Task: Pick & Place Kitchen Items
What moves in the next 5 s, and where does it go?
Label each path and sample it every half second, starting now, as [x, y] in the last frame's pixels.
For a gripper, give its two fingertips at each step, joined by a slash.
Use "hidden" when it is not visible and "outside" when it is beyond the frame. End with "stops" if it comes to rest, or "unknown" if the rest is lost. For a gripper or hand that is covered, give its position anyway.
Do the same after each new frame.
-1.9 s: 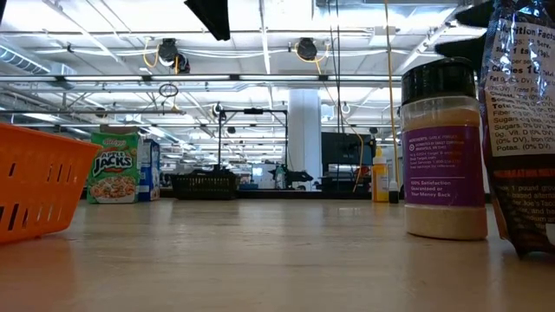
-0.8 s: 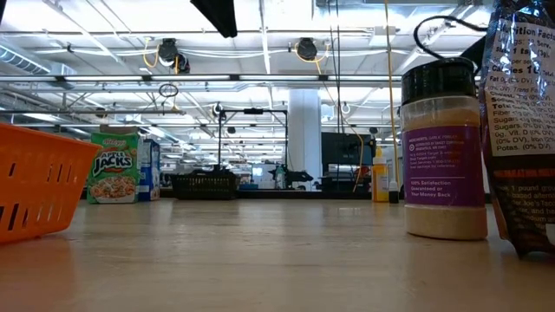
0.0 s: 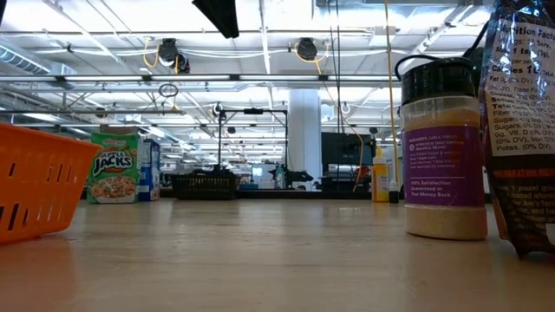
small dark bottle with white cap: [394, 192] [394, 192] [394, 192] [394, 192] [394, 192] [389, 186] [379, 174] [368, 161] [360, 130] [352, 88] [345, 45]
robot's left gripper: [231, 38]/[237, 38] [233, 37]/[240, 36] [233, 37]/[240, 36] [233, 37]/[240, 36] [234, 37]/[240, 36] [234, 37]/[240, 36] [234, 37]/[240, 36] [234, 37]/[240, 36] [270, 41]/[275, 35] [321, 40]/[329, 29] [331, 44]/[340, 30]
robot's right gripper: [415, 190]/[427, 190] [421, 197]/[421, 197] [417, 198]/[419, 198] [398, 183]/[408, 185] [390, 183]/[401, 185] [375, 188]/[386, 189] [379, 193]/[382, 193] [366, 175]/[368, 176] [362, 84]/[362, 87] [373, 43]/[372, 49] [351, 30]/[350, 36]

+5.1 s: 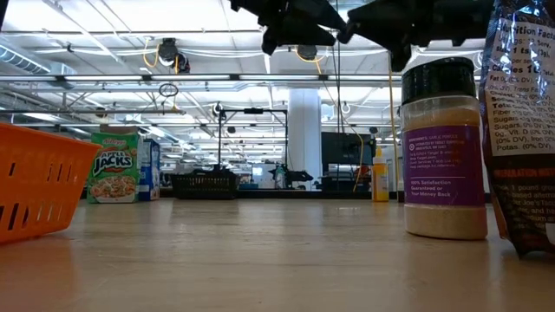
small dark bottle with white cap: [343, 36] [335, 33] [308, 41] [250, 47] [120, 13] hidden hidden hidden hidden hidden hidden
robot's left gripper: [335, 40]/[343, 25] [337, 38]/[342, 28] [334, 41]/[336, 38] [259, 60]/[260, 57] [105, 33]/[101, 26] outside outside [66, 17]/outside [149, 79]/[155, 79] [132, 95]/[134, 101] [110, 127]/[109, 135]
robot's right gripper: [345, 27]/[344, 32] [329, 26]/[329, 31] [329, 28]/[329, 35] [340, 33]/[339, 44] [343, 35]/[342, 44] [343, 35]/[342, 45] [343, 36]/[342, 46] [343, 50]/[343, 58] stops

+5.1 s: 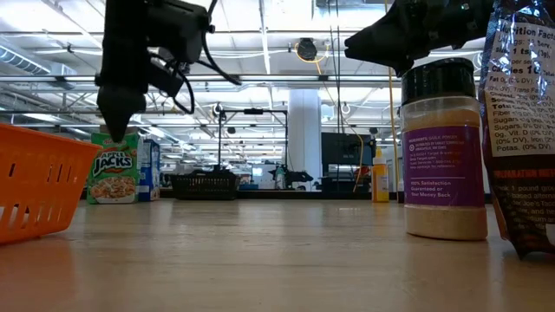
green Apple Jacks cereal box: [114, 166] [117, 167] [117, 167] [114, 166] [114, 166] [113, 166] [112, 166] [110, 166] [126, 153] [165, 124] [231, 104]
robot's left gripper: [110, 129]/[109, 139] [114, 144]/[113, 155] [113, 144]/[113, 145] [119, 120]/[119, 120] [118, 115]/[118, 121] [106, 122]/[105, 138] [102, 137]/[102, 153] [100, 143]/[100, 143] [112, 119]/[112, 119] [142, 91]/[142, 91] [214, 72]/[214, 72]
robot's right gripper: [343, 54]/[344, 61] [344, 54]/[344, 61] [344, 58]/[345, 65] [344, 58]/[345, 65] [345, 61]/[345, 68] [345, 63]/[346, 69] [345, 63]/[346, 69] [345, 63]/[346, 69] [345, 63]/[346, 69] [345, 62]/[346, 69] [324, 67]/[324, 80]

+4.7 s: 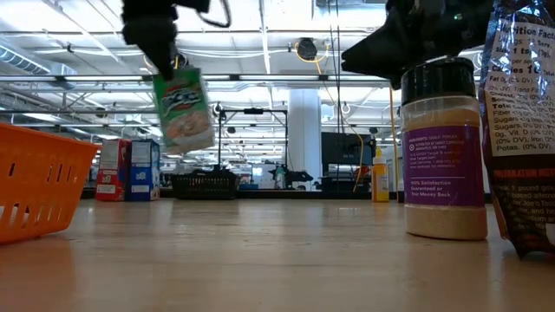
green Apple Jacks cereal box: [184, 111] [262, 99] [288, 90] [313, 81] [327, 76] [368, 53] [415, 22] hidden hidden hidden hidden
foil taco seasoning packet: [536, 126] [536, 126] [536, 126] [536, 126] [536, 126] [536, 126] [536, 126] [535, 126] [530, 126] [515, 127] [514, 127]
robot's left gripper: [170, 78]/[170, 78] [244, 65]/[244, 65] [285, 47]/[285, 47] [296, 45]/[296, 45] [281, 49]/[281, 51] [233, 13]/[234, 15] [226, 13]/[227, 15] [226, 13]/[228, 15] [228, 13]/[230, 14] [232, 11]/[234, 12] [232, 11]/[234, 12]
robot's right gripper: [339, 66]/[340, 74] [320, 69]/[320, 85] [318, 60]/[317, 82] [317, 64]/[317, 81] [320, 63]/[319, 68] [350, 48]/[348, 54] outside outside outside outside outside

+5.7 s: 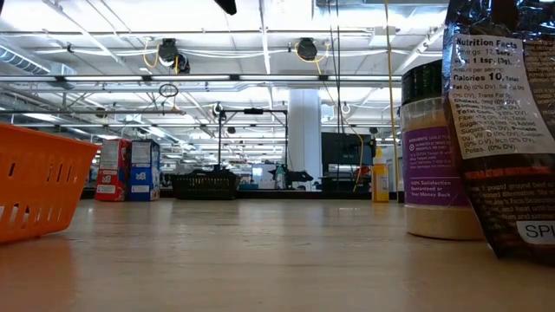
blue Frosted Flakes cereal box: [144, 170] [144, 170] [144, 170] [144, 170] [144, 170] [144, 170] [145, 171] [149, 156] [170, 128] [218, 92] [272, 85]
robot's left gripper: [230, 13]/[232, 15] [196, 51]/[199, 52] [147, 82]/[154, 86] [151, 111]/[168, 115] [146, 137]/[165, 140] [147, 145]/[166, 148] [151, 148]/[157, 149] [149, 143]/[150, 143] [167, 101]/[167, 101] [214, 54]/[214, 54] [256, 35]/[256, 35]
robot's right gripper: outside/[493, 3] outside/[457, 21] [477, 0]/[447, 31] [478, 0]/[447, 31] [478, 0]/[447, 31] [477, 1]/[447, 31] [476, 1]/[447, 31] [476, 2]/[446, 31] [460, 17]/[436, 43] [458, 17]/[435, 43] [424, 35]/[411, 57]

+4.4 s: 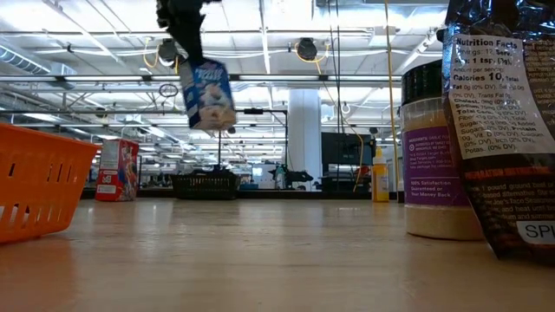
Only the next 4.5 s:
blue Frosted Flakes cereal box: [207, 94] [261, 87] [312, 75] [323, 64] [317, 62] [320, 59] [326, 55] [334, 46] [342, 33] hidden
robot's left gripper: [204, 64]/[204, 64] [245, 31]/[245, 31] [296, 38]/[296, 38] [310, 20]/[310, 20] [307, 15]/[307, 15] [311, 9]/[311, 9] [313, 6]/[313, 6] [310, 10]/[310, 10] outside [272, 7]/[274, 5]
robot's right gripper: [459, 17]/[436, 43] [427, 37]/[414, 59] [396, 36]/[386, 57] [355, 42]/[347, 63] [335, 51]/[328, 71] [331, 49]/[322, 70] [332, 44]/[325, 58] [331, 46]/[331, 47] [360, 19]/[360, 19] outside

